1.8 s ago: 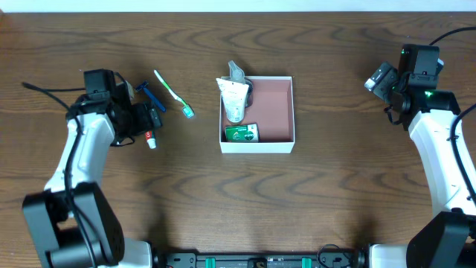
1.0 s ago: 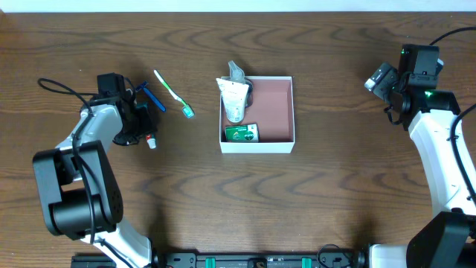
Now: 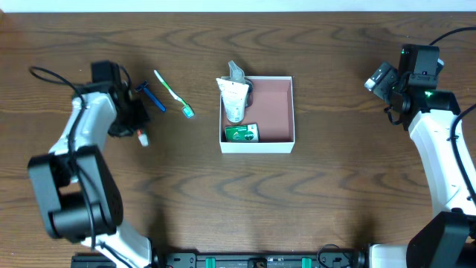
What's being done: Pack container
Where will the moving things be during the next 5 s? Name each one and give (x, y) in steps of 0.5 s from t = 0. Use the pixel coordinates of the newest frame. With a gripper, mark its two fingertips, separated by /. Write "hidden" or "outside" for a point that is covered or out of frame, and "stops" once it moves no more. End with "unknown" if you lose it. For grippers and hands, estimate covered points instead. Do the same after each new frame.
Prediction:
Colgate toothpaste tube: (137, 124) (191, 102) (246, 81) (272, 86) (280, 109) (283, 118) stops
left gripper: (133, 124)/(141, 121) (185, 106)/(195, 105) (238, 87)/(249, 88) (264, 88)/(275, 89) (272, 101)/(283, 101) (187, 98)/(219, 93) (141, 90)/(171, 79) (133, 92)/(156, 79) (137, 97)/(155, 85) (142, 100)/(157, 90) (147, 101)/(155, 95)

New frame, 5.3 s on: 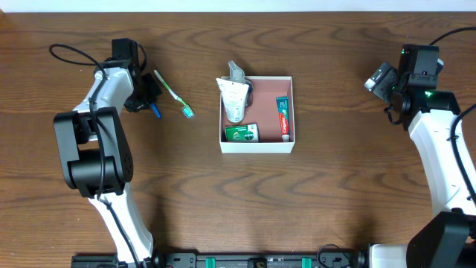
blue disposable razor: (150, 101) (139, 81) (197, 79) (261, 85) (274, 101) hidden hidden hidden (269, 111) stops
left gripper: (148, 101)/(152, 98) (136, 81)/(141, 78) (193, 80)/(200, 79) (256, 88)/(264, 88) (269, 103)/(277, 101) (266, 106)/(280, 106) (262, 107)/(283, 109) (256, 98)/(283, 102) (235, 90)/(263, 93) (189, 84)/(215, 81) (155, 82)/(178, 73)

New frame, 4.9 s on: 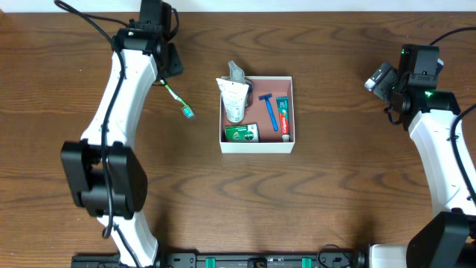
green and white toothbrush: (175, 95) (175, 95) (175, 95) (175, 95) (175, 94) (178, 93) (177, 92) (205, 84) (241, 74) (273, 80) (282, 98)
left gripper: (152, 79)/(177, 71) (161, 89)/(181, 80) (165, 94)/(183, 85) (169, 98)/(184, 89) (172, 98)/(184, 92) (176, 97)/(182, 95) (176, 96)/(181, 95) (203, 92)/(209, 91) (237, 87)/(243, 87) (268, 93)/(275, 93) (278, 106)/(285, 107)

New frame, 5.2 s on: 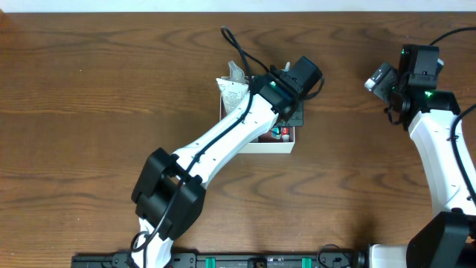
green and white toothbrush: (281, 102) (278, 115) stops
left gripper: (277, 109)/(283, 109) (273, 109)/(289, 111) (262, 99)/(295, 104) (195, 93)/(250, 97) (89, 119)/(173, 121) (7, 150)/(97, 146) (58, 145)/(120, 133) (92, 142)/(139, 132) (102, 152)/(145, 141) (104, 156)/(146, 146) (104, 156)/(146, 146)

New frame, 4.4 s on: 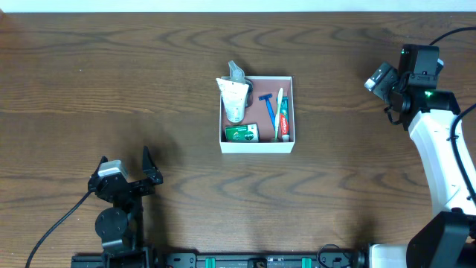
right gripper: (374, 82)/(405, 103) (373, 82)/(405, 103) (372, 82)/(404, 103) (358, 81)/(393, 99) (345, 107)/(392, 111) (344, 130)/(392, 129) (344, 149)/(388, 145) stops

